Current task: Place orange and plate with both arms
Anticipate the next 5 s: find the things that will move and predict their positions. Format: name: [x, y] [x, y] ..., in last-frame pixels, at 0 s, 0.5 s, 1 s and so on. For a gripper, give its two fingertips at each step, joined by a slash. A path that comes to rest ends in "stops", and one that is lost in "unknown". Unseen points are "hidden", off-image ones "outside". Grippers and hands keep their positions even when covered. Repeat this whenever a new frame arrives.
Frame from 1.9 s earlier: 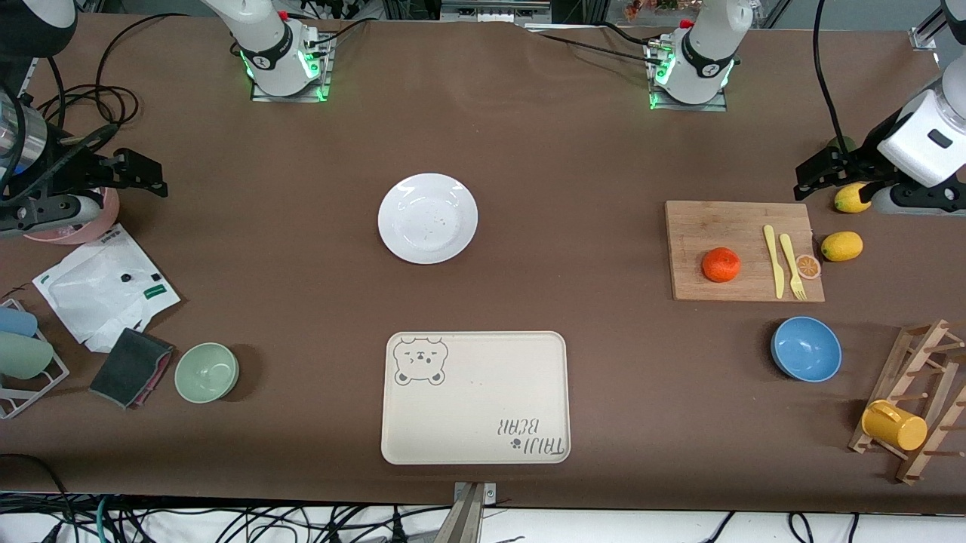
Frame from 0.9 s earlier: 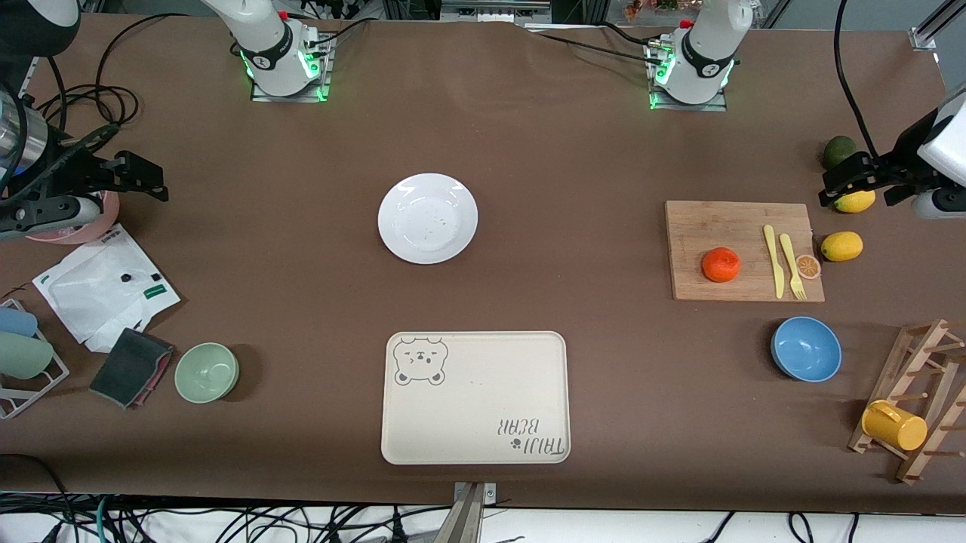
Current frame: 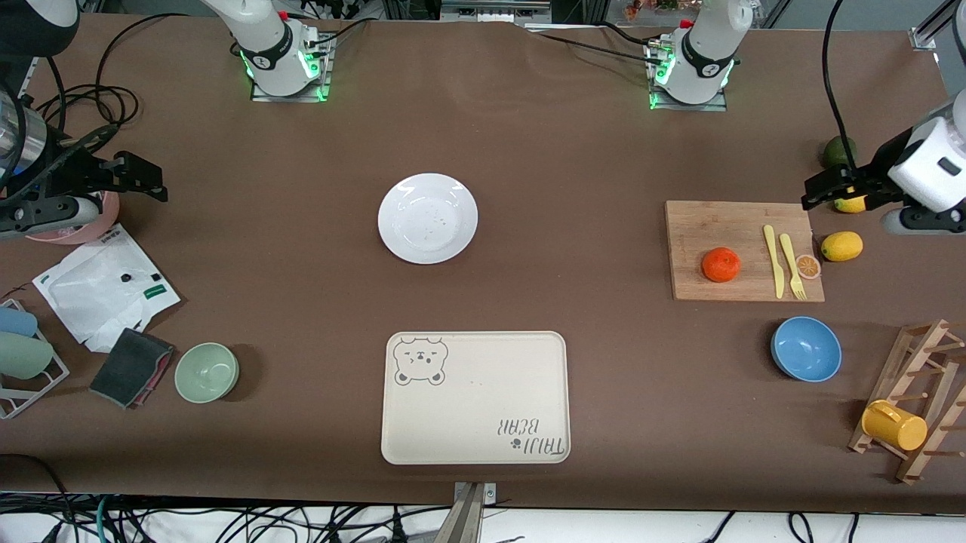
orange: [722, 265] [722, 265] [721, 265] [719, 264] [716, 263] [713, 264] [647, 269] [552, 274] [477, 263] [434, 219] [435, 219]
robot's left gripper: [806, 203]/[864, 204] [765, 233]/[815, 233] [717, 282]/[759, 282] [699, 274]/[737, 274] [697, 265]/[736, 265] [699, 266]/[730, 266] [647, 277]/[680, 273] [541, 282]/[573, 272] [457, 268]/[487, 257] [418, 227]/[446, 213] [423, 224]/[452, 210]

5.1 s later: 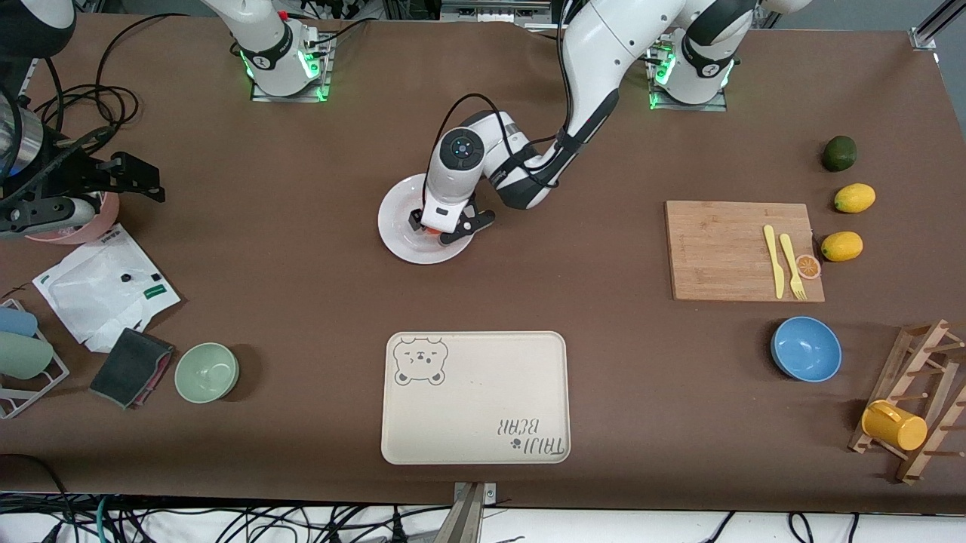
robot's left gripper: [422, 225]/[453, 210] [435, 233]/[470, 213] [518, 269]/[555, 242] [640, 292]/[685, 271] [770, 264]/[827, 259] [787, 223]/[844, 227] [792, 227]/[849, 230] [816, 233]/[874, 233] [833, 237]/[890, 235] stops
robot's right gripper: [101, 208]/[160, 197] [101, 208]/[160, 197] [121, 219]/[176, 208] [166, 239]/[218, 226] [220, 264]/[264, 250] [275, 271]/[312, 260] [311, 268]/[339, 257] [330, 270]/[350, 260] [341, 260]/[357, 250] [350, 254]/[362, 243] [353, 246]/[365, 236]

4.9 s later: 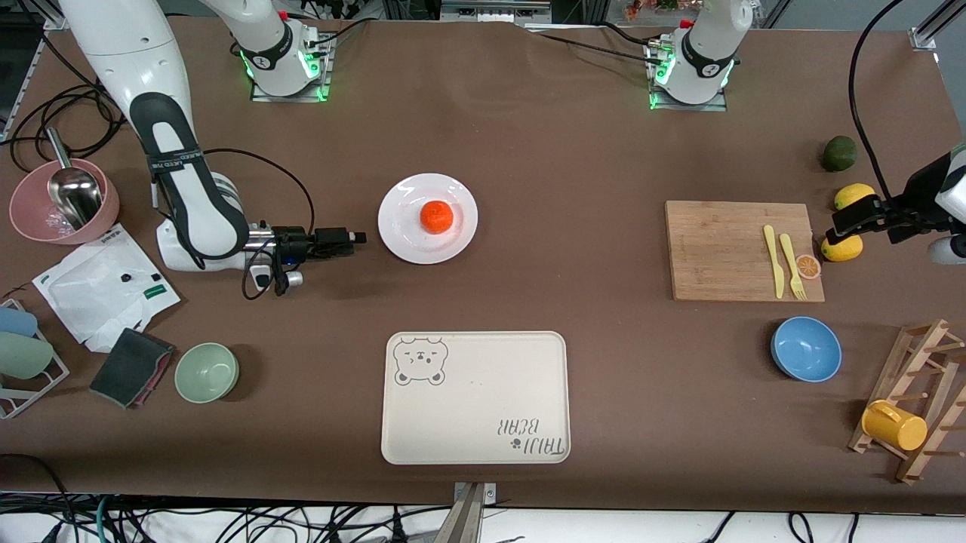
orange: [436, 217] [436, 217] [436, 217] [436, 217] [436, 217] [436, 217] [436, 217] [438, 216] [439, 224] [453, 258] [467, 292]
white plate: [427, 219] [427, 219] [427, 219] [427, 219] [427, 219] [427, 219] [427, 219] [428, 217] [432, 224] [444, 258] [457, 292]
robot's right gripper: [354, 248]/[365, 237] [356, 237]/[369, 228] [373, 235]/[386, 226] [378, 231]/[389, 222] [383, 225]/[393, 216] [386, 223]/[392, 217] [387, 220]/[390, 217] [388, 219]/[389, 218] [390, 222]/[391, 221] [391, 243]/[391, 242] [412, 281]/[413, 281]

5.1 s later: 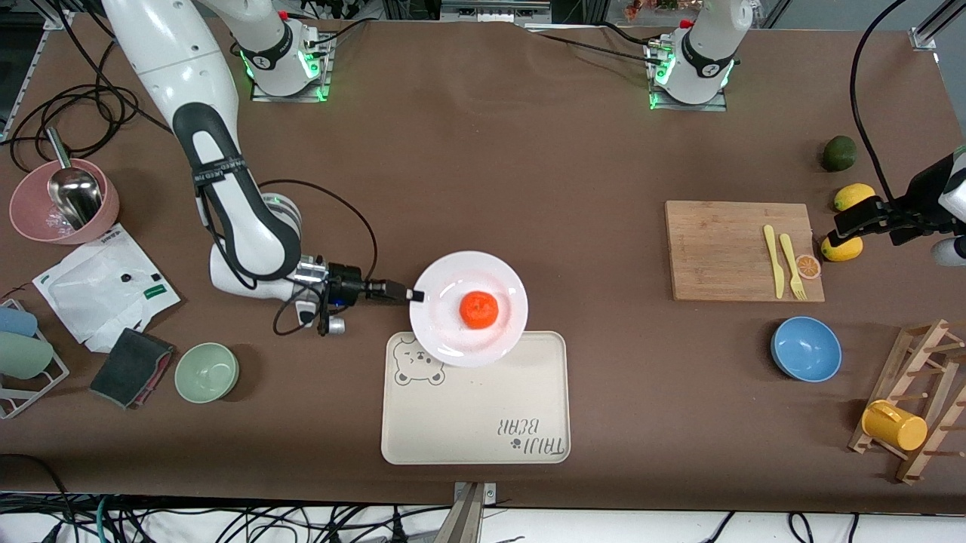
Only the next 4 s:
orange: [478, 309] [482, 370] [484, 383] stops
white plate: [468, 308] [473, 367] [475, 380] stops
robot's right gripper: [422, 296]/[423, 296] [430, 350]/[430, 350] [435, 362]/[436, 362] [434, 363]/[437, 363] [430, 358]/[438, 359] [411, 341]/[423, 338] [339, 316]/[361, 304] [247, 264]/[287, 243] [163, 208]/[216, 192]

